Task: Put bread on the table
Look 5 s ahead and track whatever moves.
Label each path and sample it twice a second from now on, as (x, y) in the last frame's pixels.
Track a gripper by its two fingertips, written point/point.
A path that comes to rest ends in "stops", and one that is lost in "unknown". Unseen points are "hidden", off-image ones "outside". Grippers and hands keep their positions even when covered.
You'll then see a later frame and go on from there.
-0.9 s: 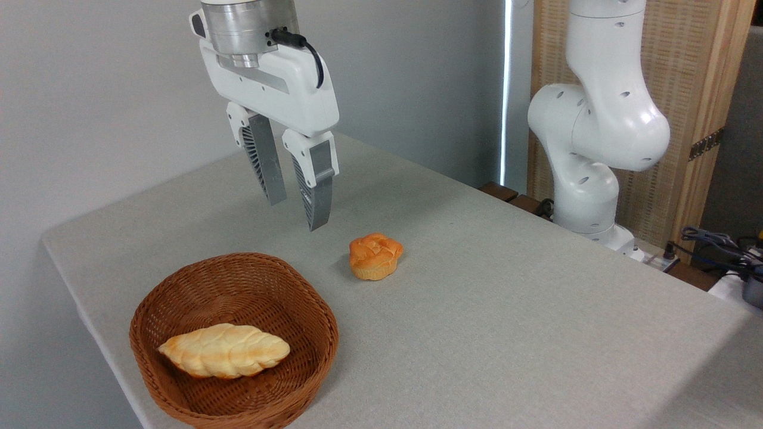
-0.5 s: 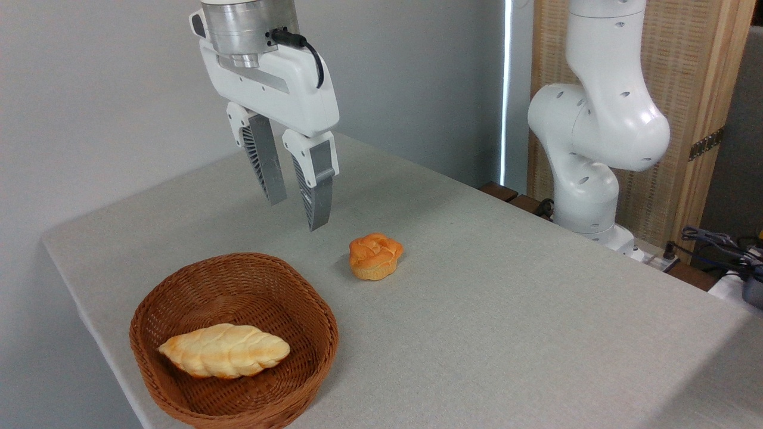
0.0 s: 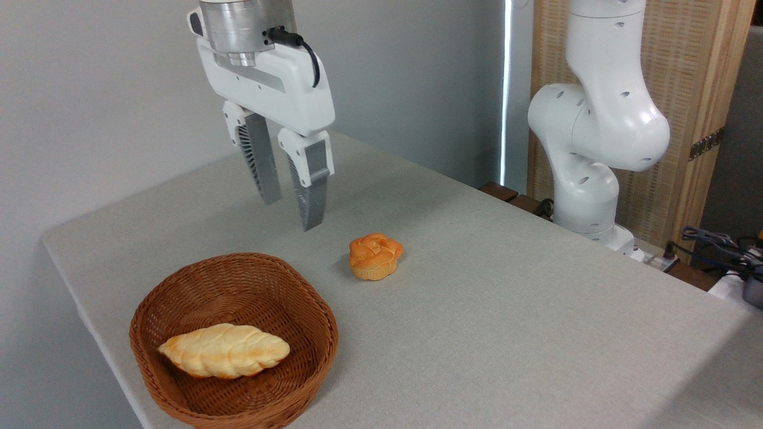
long braided bread loaf: (224, 350) (224, 350) (224, 351) (223, 354) (220, 359) (220, 359) (220, 359) (219, 342) (270, 278) (364, 240) (411, 234)
robot gripper: (273, 203)/(314, 228) (206, 230)/(238, 262) (204, 287)/(230, 320) (205, 317)/(226, 352) (209, 335)/(224, 363) (213, 339)/(223, 362) (216, 344)/(222, 361) (217, 330)/(223, 342) (264, 265)/(276, 277) (353, 228)/(367, 238) (382, 205)/(410, 226)

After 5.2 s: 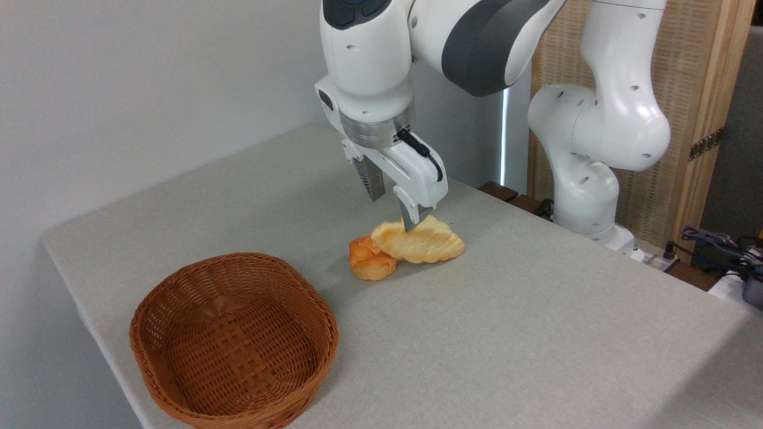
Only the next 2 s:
long braided bread loaf: (417, 241) (415, 268) (434, 284) stops
robot gripper: (377, 199)/(414, 229) (390, 199)/(427, 248) (365, 184)/(402, 226) (322, 186)/(366, 223) (296, 211)/(340, 237)

